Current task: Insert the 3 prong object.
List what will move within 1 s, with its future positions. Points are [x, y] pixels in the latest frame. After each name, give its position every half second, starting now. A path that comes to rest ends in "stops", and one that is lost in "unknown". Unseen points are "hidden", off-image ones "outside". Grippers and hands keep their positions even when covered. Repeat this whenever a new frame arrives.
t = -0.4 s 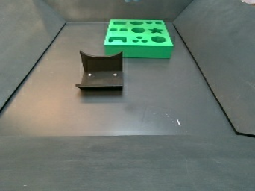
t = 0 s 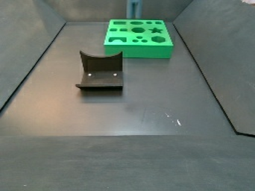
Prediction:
blue three-prong peg: [134, 8] [136, 17] [138, 19]

